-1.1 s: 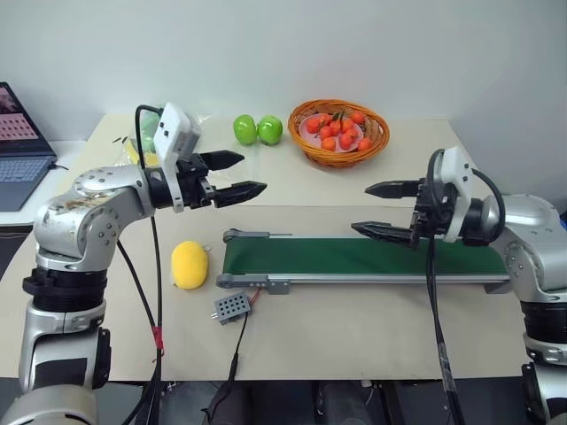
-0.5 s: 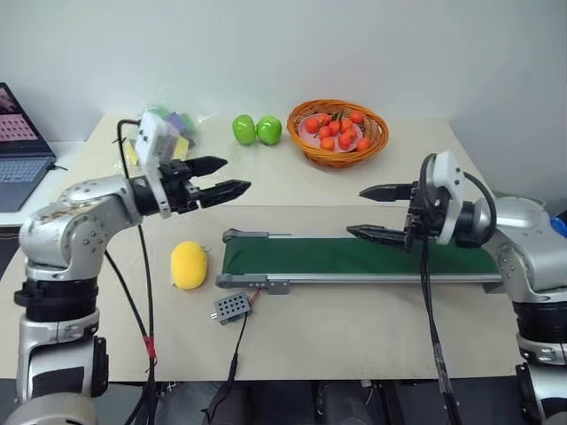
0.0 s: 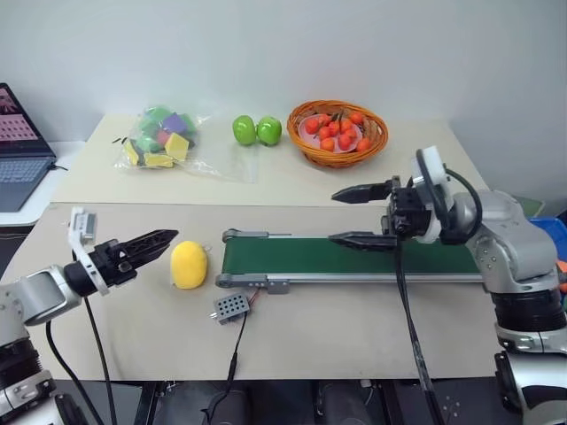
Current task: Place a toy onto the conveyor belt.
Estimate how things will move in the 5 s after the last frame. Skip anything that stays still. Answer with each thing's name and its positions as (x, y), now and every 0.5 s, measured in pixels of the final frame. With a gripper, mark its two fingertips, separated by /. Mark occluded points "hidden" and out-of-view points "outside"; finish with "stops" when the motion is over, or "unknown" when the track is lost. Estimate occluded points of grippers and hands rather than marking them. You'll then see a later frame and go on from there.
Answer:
yellow plush toy: (190, 265) (190, 265) (193, 263) (194, 261) (180, 233) (185, 185) (232, 192) (256, 219) (271, 241) (287, 247) (337, 249)
left gripper: (171, 243)/(179, 232) (170, 280)/(167, 253) (180, 283)/(177, 256) (184, 277)/(186, 255) (173, 243)/(176, 232) (178, 192)/(182, 189) (222, 196)/(229, 195) (248, 223)/(255, 218) (261, 247)/(267, 238) (256, 259)/(257, 231) (249, 249)/(240, 224)
right gripper: (330, 197)/(328, 237) (323, 209)/(322, 250) (330, 208)/(328, 248) (336, 208)/(333, 248) (338, 206)/(334, 246) (338, 205)/(332, 244) (337, 204)/(332, 243) (340, 204)/(334, 244) (345, 205)/(337, 245) (345, 206)/(337, 245) (349, 204)/(341, 243)

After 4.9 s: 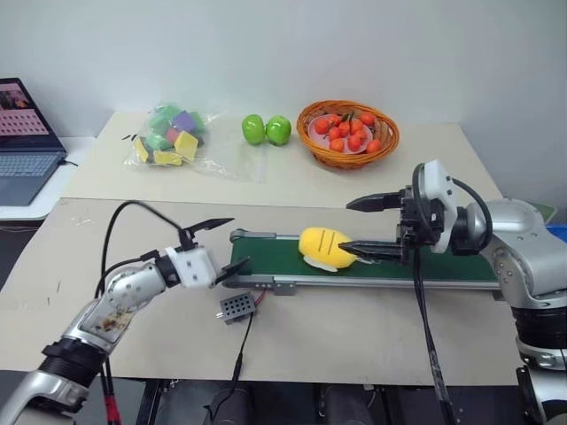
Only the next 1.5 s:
yellow plush toy: (328, 249) (376, 249) (425, 250) (478, 250)
left gripper: (250, 258)/(235, 219) (245, 215)/(263, 243) (259, 195)/(276, 224) (258, 192)/(276, 221)
right gripper: (346, 206)/(338, 245) (365, 197)/(355, 234) (373, 188)/(361, 225) (379, 183)/(365, 220)

